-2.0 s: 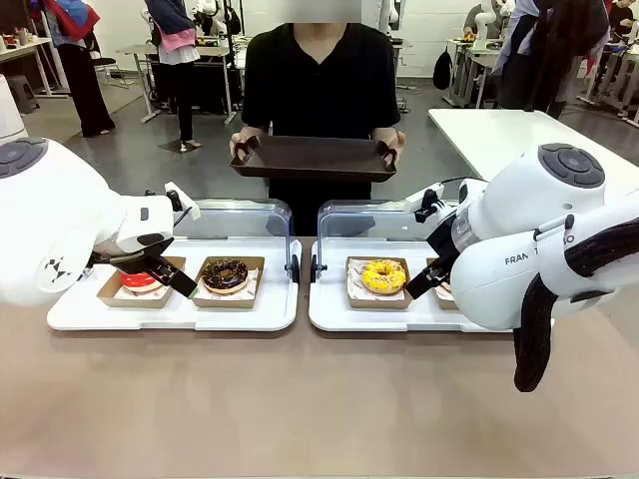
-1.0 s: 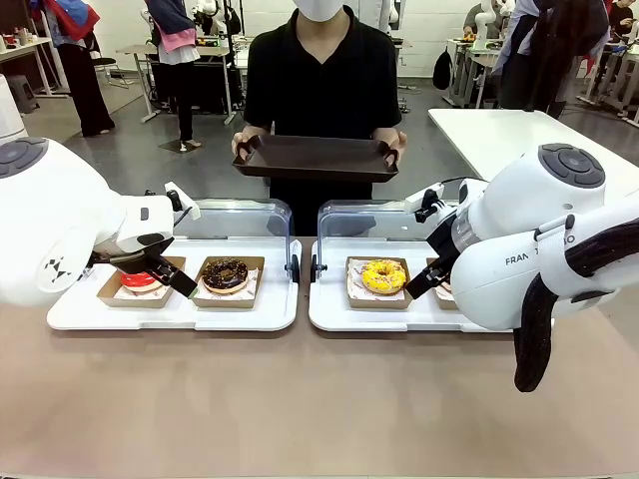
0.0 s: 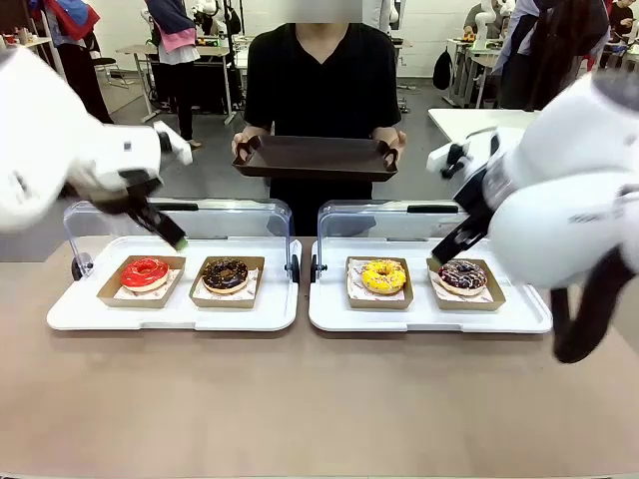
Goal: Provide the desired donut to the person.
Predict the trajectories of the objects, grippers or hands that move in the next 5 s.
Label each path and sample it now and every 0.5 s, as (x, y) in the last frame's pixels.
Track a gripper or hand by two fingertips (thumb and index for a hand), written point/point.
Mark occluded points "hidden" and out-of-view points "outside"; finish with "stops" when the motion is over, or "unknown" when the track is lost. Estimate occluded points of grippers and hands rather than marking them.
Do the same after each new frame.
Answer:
dark brown serving tray with handles: (316, 158) (315, 158) (315, 158) (316, 159) (315, 160) (314, 161) (315, 162) (315, 160) (312, 156) (308, 154) (301, 154)
hand on the left: (242, 139)/(244, 157) (241, 139)/(243, 157) (241, 139)/(243, 157) (242, 139)/(244, 157) (241, 140)/(243, 158) (240, 141)/(242, 159) (241, 142)/(241, 160) (246, 141)/(241, 157) (246, 141)/(239, 157) (243, 139)/(236, 155) (239, 139)/(231, 155)
hand on the right: (394, 144)/(389, 162) (394, 143)/(389, 161) (394, 143)/(389, 161) (395, 144)/(390, 162) (395, 145)/(390, 164) (395, 146)/(390, 165) (395, 147)/(390, 166) (394, 146)/(390, 165) (398, 125)/(396, 141) (391, 117)/(391, 128) (378, 149)/(381, 168)
robot's left gripper: (182, 249)/(149, 226) (132, 151)/(97, 124) (132, 152)/(97, 124) (138, 145)/(117, 125) (55, 129)/(87, 129) outside/(19, 118) outside outside stops
robot's right gripper: (472, 236)/(437, 261) (562, 152)/(511, 184) (561, 155)/(510, 187) (545, 162)/(514, 191) (560, 163)/(597, 181) (626, 160)/outside outside outside stops

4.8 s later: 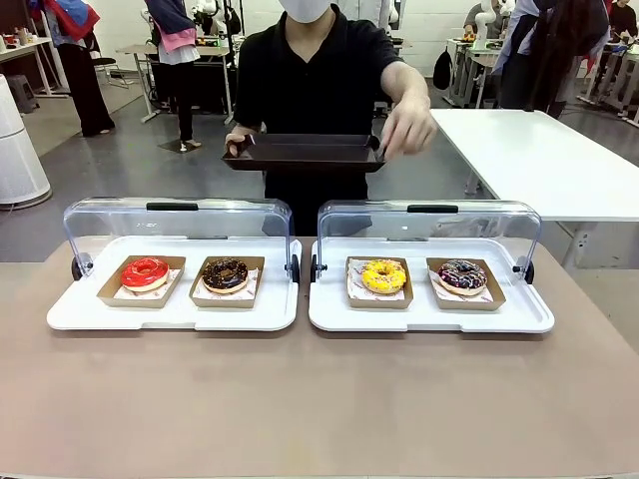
dark brown serving tray with handles: (305, 153) (295, 155) (287, 157) (288, 157) (292, 157) (298, 156) (301, 156) stops
hand on the left: (242, 138)/(234, 154) (234, 140)/(226, 156) (228, 143)/(220, 159) (228, 143)/(220, 159) (233, 144)/(225, 160) (240, 141)/(232, 158) (243, 141)/(235, 158) (244, 141)/(236, 158) stops
hand on the right: (382, 145)/(386, 159) (370, 156)/(373, 182) (361, 165)/(364, 200) (364, 163)/(367, 198) (368, 162)/(370, 197) (369, 160)/(370, 194) (375, 160)/(374, 196) stops
robot's right gripper: outside outside outside outside outside (538, 171)/(568, 196) (435, 251)/(454, 291) (423, 261)/(437, 297) (423, 259)/(438, 296) (389, 276)/(397, 314) (360, 277)/(362, 311)

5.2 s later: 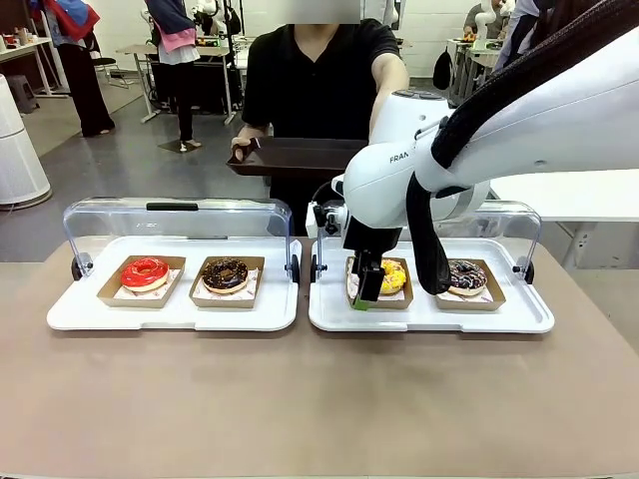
yellow sprinkled donut in cardboard box: (379, 281) (379, 281) (379, 281) (379, 281) (379, 281) (379, 281) (379, 281) (379, 282) (378, 284) (376, 283) (390, 268)
robot's right gripper: (356, 276)/(357, 309) (354, 275)/(356, 308) (356, 280)/(358, 313) (355, 279)/(354, 310) (352, 283)/(351, 313) (354, 284)/(354, 315) (357, 288)/(357, 319) (354, 308)/(354, 315) (354, 309)/(354, 315) (351, 306)/(351, 307) (354, 291)/(354, 292)

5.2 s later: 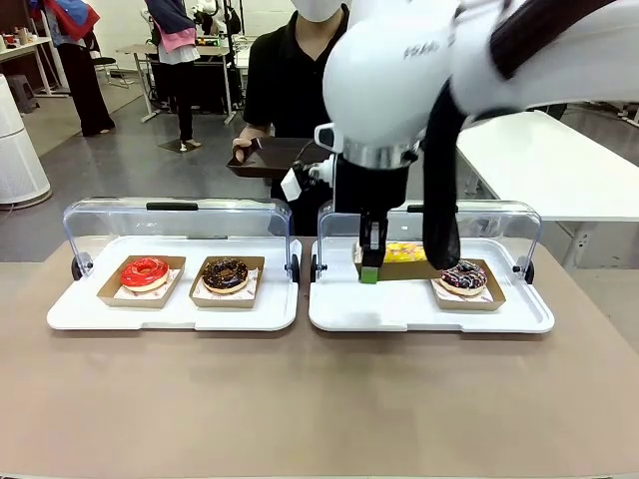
yellow sprinkled donut in cardboard box: (397, 260) (396, 207) (385, 180) (382, 179) (382, 177) (381, 176) (381, 175) (367, 163) (348, 152) (348, 166) (349, 173)
dark brown serving tray with handles: (305, 159) (304, 159) (305, 160) (306, 163) (305, 166) (302, 171) (296, 182) stops
hand on the left: (249, 143)/(240, 160) (248, 143)/(239, 160) (246, 145)/(237, 161) (237, 146)/(230, 164) (224, 146)/(222, 168) (210, 149)/(212, 174) (197, 160)/(201, 184) stops
hand on the right: (376, 160)/(375, 196) (376, 153)/(376, 178) (383, 140)/(384, 161) (390, 137)/(390, 160) (393, 144)/(393, 168) (396, 152)/(394, 177) (397, 161)/(392, 188) stops
robot's right gripper: (369, 281)/(369, 282) (361, 224)/(361, 224) (351, 196)/(350, 197) (347, 190)/(347, 191) (347, 191)/(347, 191) (347, 191)/(347, 191) (347, 191)/(347, 191) (334, 178)/(334, 179) (315, 155)/(315, 155) (318, 174)/(318, 175) (322, 181)/(321, 187)

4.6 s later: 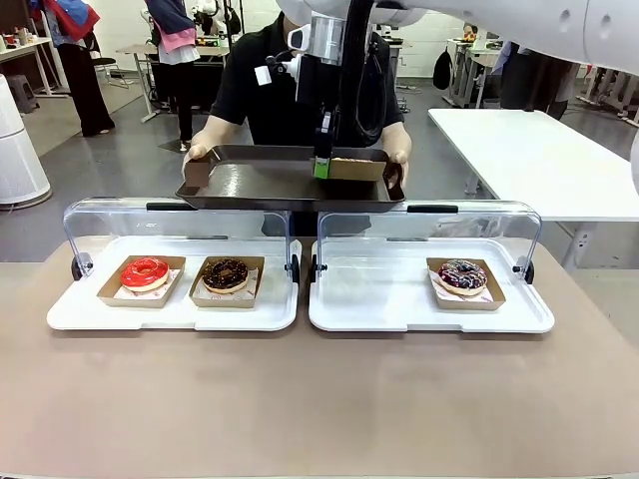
yellow sprinkled donut in cardboard box: (349, 169) (349, 175) (343, 181) (341, 180) (338, 178) (347, 160) (352, 156) (357, 154) stops
dark brown serving tray with handles: (293, 179) (294, 180) (293, 181) (290, 181) (287, 180) (299, 163) (308, 159) (316, 157) stops
hand on the left: (193, 157)/(196, 182) (194, 158)/(198, 183) (193, 159)/(197, 184) (190, 159)/(195, 184) (189, 158)/(193, 183) (204, 144)/(209, 166) (219, 140)/(223, 161) (234, 139)/(237, 159) (242, 140)/(244, 158) stops
hand on the right: (398, 158)/(392, 184) (397, 159)/(392, 185) (395, 160)/(391, 186) (392, 160)/(388, 185) (391, 158)/(386, 184) (393, 142)/(390, 165) (394, 138)/(392, 160) stops
robot's right gripper: (319, 177)/(319, 177) (323, 176)/(320, 187) (323, 171)/(320, 185) (323, 170)/(321, 185) (350, 145)/(352, 156) (488, 125)/(502, 144) (525, 165)/(536, 189) (524, 164)/(535, 188) (541, 156)/(560, 173) (608, 136)/(630, 147) (617, 155)/outside

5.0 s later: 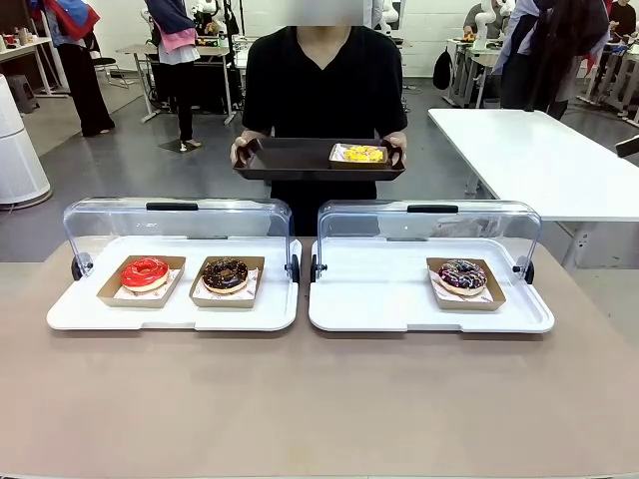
yellow sprinkled donut in cardboard box: (358, 157) (360, 157) (361, 157) (362, 158) (362, 157) (361, 157) (349, 156) (340, 157) (340, 158) (348, 157) (356, 156)
dark brown serving tray with handles: (318, 160) (320, 160) (322, 160) (323, 160) (323, 160) (323, 160) (310, 160) (303, 161) (303, 161) (310, 160) (318, 160)
hand on the left: (241, 142)/(243, 160) (242, 143)/(245, 160) (237, 148)/(230, 153) (211, 149)/(188, 129) (125, 131)/(101, 128) (116, 156)/(110, 187) (110, 163)/(104, 193) (105, 170)/(103, 198) (111, 166)/(109, 196) (118, 163)/(116, 193) (125, 161)/(123, 191)
hand on the right: (394, 140)/(394, 161) (396, 141)/(396, 161) (397, 142)/(397, 162) (398, 144)/(397, 163) (398, 144)/(397, 163) (395, 142)/(395, 161) (385, 143)/(384, 160) (377, 143)/(377, 161) (378, 144)/(377, 162) (387, 143)/(385, 161) (395, 143)/(393, 161)
robot's left gripper: outside outside outside outside outside outside outside outside outside outside/(28, 226) (45, 285)/(70, 251)

